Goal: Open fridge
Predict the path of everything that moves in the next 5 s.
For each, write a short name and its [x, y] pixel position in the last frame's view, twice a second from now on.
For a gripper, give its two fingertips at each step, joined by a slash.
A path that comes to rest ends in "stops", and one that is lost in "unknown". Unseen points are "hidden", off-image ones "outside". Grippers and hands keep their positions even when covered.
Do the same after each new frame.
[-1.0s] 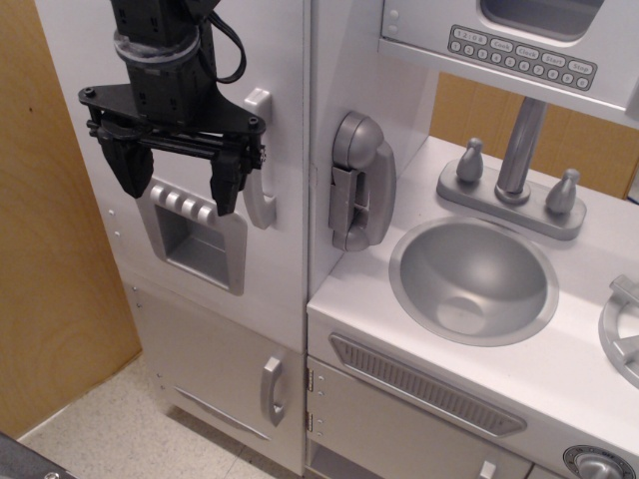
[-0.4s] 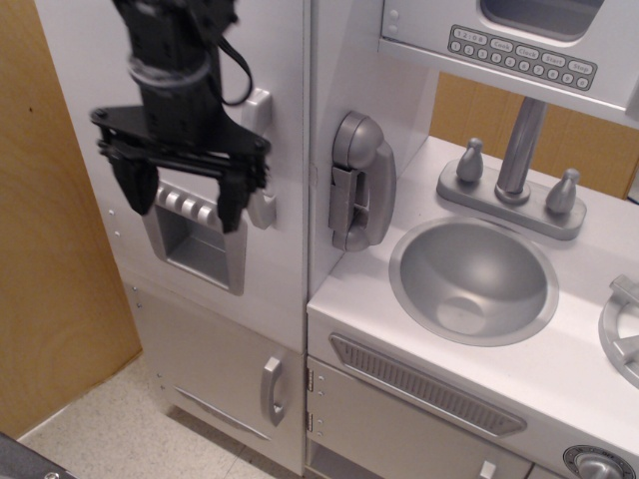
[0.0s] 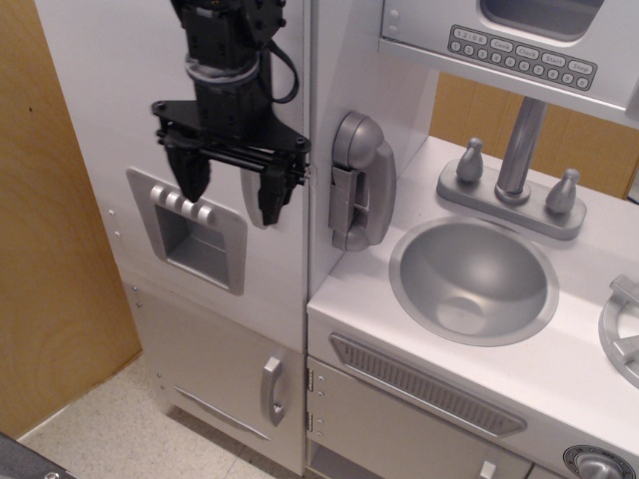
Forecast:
white fridge door with handle and dispenser: [194, 155] [194, 155] [194, 155] [194, 155] [189, 158] [161, 170] [142, 178] [151, 173] [153, 172] [153, 172] [128, 185]
black two-finger gripper: [193, 202]/[269, 225] [206, 179]/[273, 202] [219, 156]/[277, 180] [231, 159]/[264, 173] [222, 168]/[244, 177] [148, 198]/[186, 215] [109, 231]/[167, 258] [163, 258]/[234, 293] [274, 252]/[350, 283] [269, 243]/[346, 270] [204, 234]/[279, 261]

